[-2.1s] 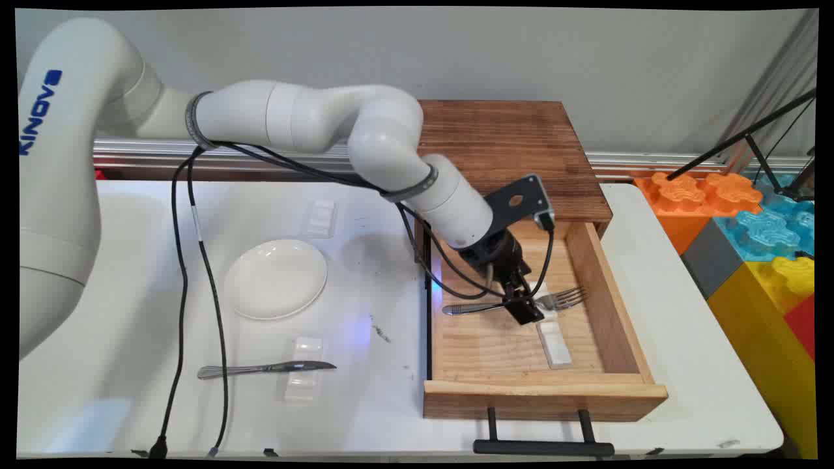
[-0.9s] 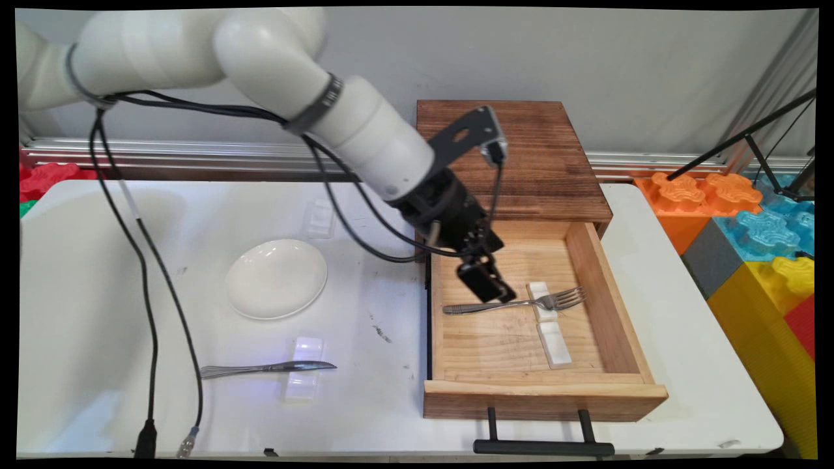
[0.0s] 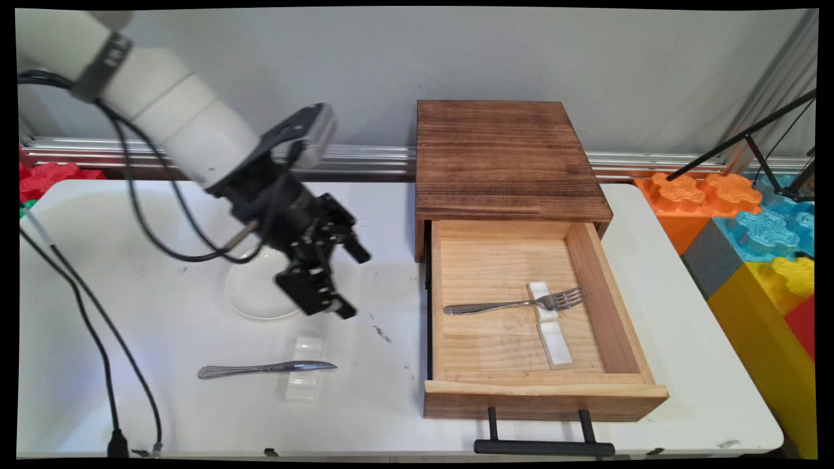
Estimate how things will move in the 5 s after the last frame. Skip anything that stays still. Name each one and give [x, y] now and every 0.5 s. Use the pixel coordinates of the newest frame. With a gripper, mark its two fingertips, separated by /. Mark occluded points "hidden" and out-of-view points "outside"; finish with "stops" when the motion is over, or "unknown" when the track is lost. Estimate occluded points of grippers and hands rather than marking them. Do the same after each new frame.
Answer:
black robot gripper: [352, 314]/[366, 258] [277, 329]/[300, 274] [226, 341]/[254, 286] [206, 357]/[234, 302] [222, 375]/[246, 320] [234, 383]/[254, 328] [245, 387]/[262, 332] [253, 390]/[269, 336] [257, 391]/[272, 338] [259, 392]/[274, 339] [265, 387]/[276, 344]

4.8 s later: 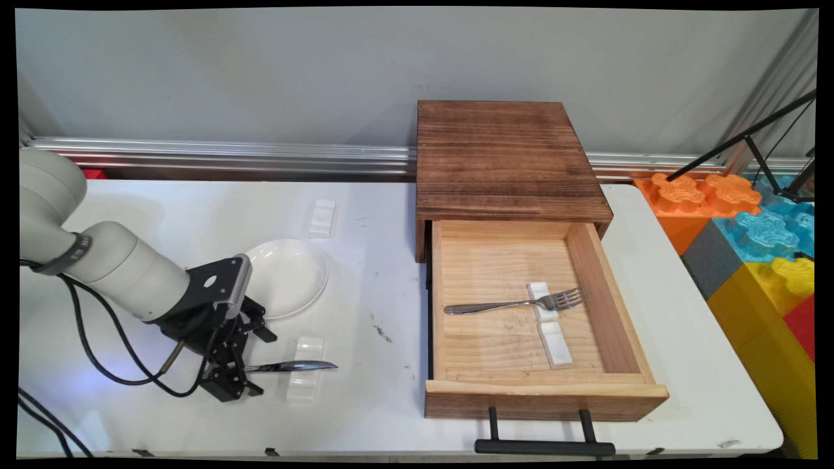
silver table knife: [267, 369] [267, 368] [266, 363] [266, 357] [263, 345] [261, 333] [266, 314] [303, 298] [339, 282] [395, 281] [450, 284]
black robot gripper: [261, 392]/[275, 339] [271, 378]/[277, 352] [272, 367]/[275, 360] [271, 364]/[273, 356] [267, 352]/[270, 344] [266, 340]/[268, 332] [269, 321]/[273, 313] [306, 305]/[309, 297] [342, 289]/[345, 281] [397, 288]/[397, 278] [450, 293]/[449, 283]

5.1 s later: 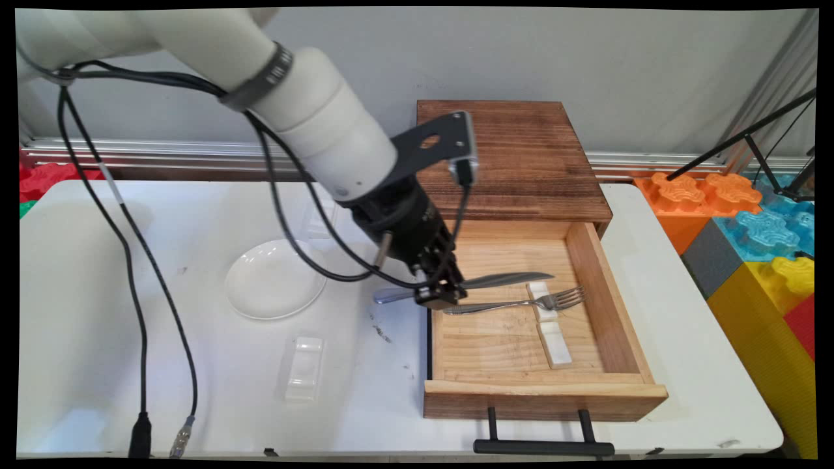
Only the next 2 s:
silver table knife: [464, 285] [504, 296] [531, 306] [536, 323] [537, 334]
black robot gripper: [464, 294]/[463, 284] [503, 304]/[501, 294] [529, 315]/[526, 305] [535, 331]/[532, 321] [537, 342]/[534, 331]

